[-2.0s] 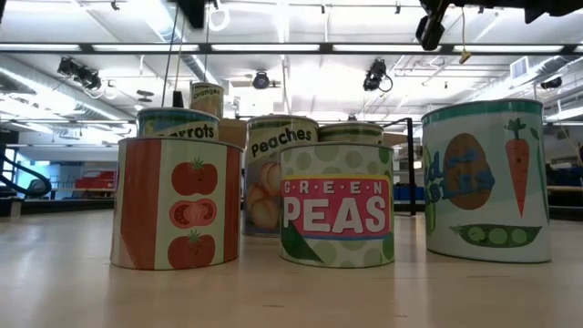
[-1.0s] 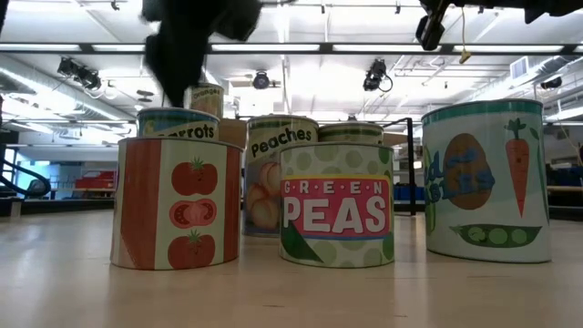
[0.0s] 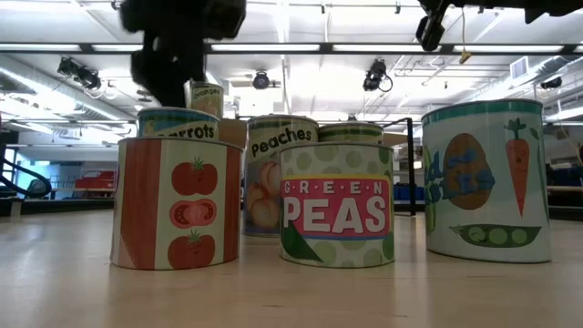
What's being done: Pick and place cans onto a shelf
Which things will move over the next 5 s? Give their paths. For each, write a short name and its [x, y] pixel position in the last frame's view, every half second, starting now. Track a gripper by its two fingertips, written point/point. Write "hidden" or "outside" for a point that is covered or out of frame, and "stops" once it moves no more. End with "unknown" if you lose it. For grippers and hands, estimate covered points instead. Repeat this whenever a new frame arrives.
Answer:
carrots can: [177, 177] [179, 178] [179, 178] [179, 178] [179, 178] [178, 176] [172, 177] [218, 129] [264, 81] [272, 77] [259, 94]
robot's left gripper: [181, 125]/[196, 86] [190, 111]/[201, 67] [173, 119]/[140, 96] [163, 147]/[128, 125] [193, 157]/[178, 140] [183, 158]/[200, 137] [169, 159]/[189, 143] [180, 134]/[188, 117] [261, 74]/[274, 44] [261, 75]/[275, 56] [254, 101]/[264, 89]

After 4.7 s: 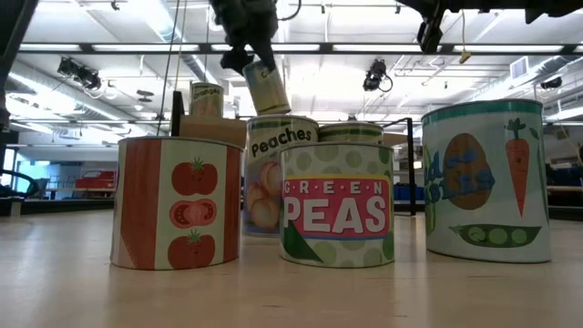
carrots can: [267, 88] [254, 98] [243, 106] [244, 106] [244, 106] [243, 105] [242, 105] [246, 100] [250, 103] stops
robot's left gripper: [260, 86]/[274, 70] [253, 105]/[260, 95] [244, 109]/[248, 102] [244, 110]/[249, 102] [246, 108]/[251, 102] [243, 107]/[247, 102] [243, 102]/[248, 98] [243, 101]/[247, 97] [246, 93]/[252, 87] [259, 88]/[264, 84] [277, 89]/[287, 85]

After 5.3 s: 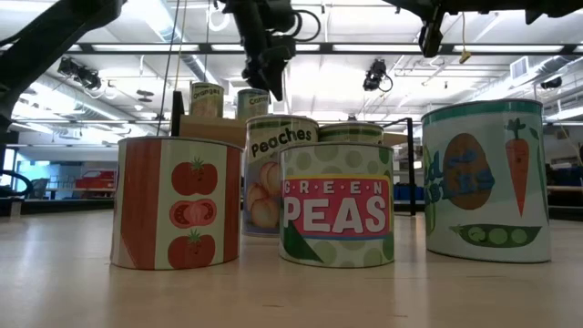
carrots can: [252, 107] [247, 107] [244, 107] [243, 106] [243, 106] [244, 107] [244, 107] [244, 106] stops
robot's left gripper: [271, 104]/[281, 101] [257, 108]/[265, 104] [249, 109]/[256, 104] [248, 108]/[255, 102] [252, 97]/[259, 92] [269, 94]/[279, 91] [271, 100]/[276, 99] [271, 100]/[271, 100] [262, 102]/[262, 102] [280, 87]/[281, 87] [281, 27]/[281, 27]

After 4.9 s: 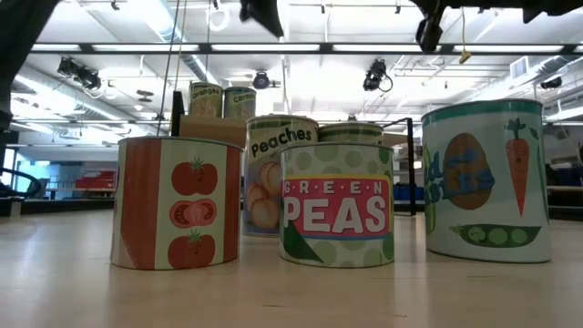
robot's left gripper: [281, 37]/[282, 37] outside outside outside outside outside outside outside [139, 22]/[139, 22] outside [178, 65]/[178, 64]
robot's right gripper: outside outside outside outside outside outside outside outside outside outside/[239, 31] [257, 76]/[261, 110]

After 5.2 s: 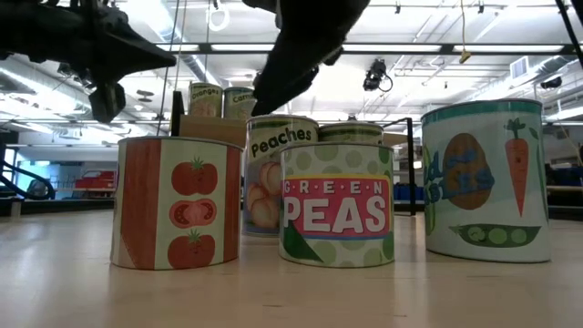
peaches can: [281, 177] [284, 177] [280, 175] [271, 130] [271, 55] [291, 72] [298, 87] [300, 97] [302, 107] stops
robot's left gripper: [175, 61]/[175, 59] [172, 47]/[172, 44] [172, 50]/[172, 47] [170, 55]/[170, 52] [170, 58]/[169, 55] [175, 62]/[175, 59] [180, 54]/[180, 52] [182, 42]/[182, 40] stops
robot's right gripper: [265, 95]/[262, 114] [271, 138]/[266, 148] [279, 166]/[270, 173] [267, 122]/[262, 135] [267, 37]/[265, 60] [291, 64]/[284, 73] [294, 81]/[294, 90] [292, 97]/[292, 103] [296, 105]/[296, 111] [293, 98]/[294, 105] [308, 79]/[311, 90]

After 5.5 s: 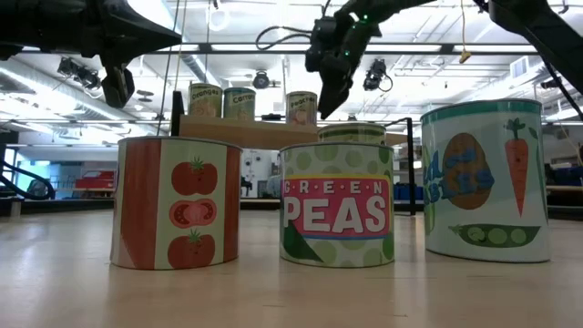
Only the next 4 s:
peaches can: [302, 109] [285, 111] [283, 111] [277, 109] [271, 107] stops
robot's right gripper: [318, 108]/[322, 116] [305, 118]/[307, 122] [303, 114]/[298, 119] [288, 111]/[282, 113] [312, 125]/[311, 128] [277, 110]/[284, 113] [278, 115]/[285, 117] [289, 123]/[296, 125] [293, 85]/[301, 97]

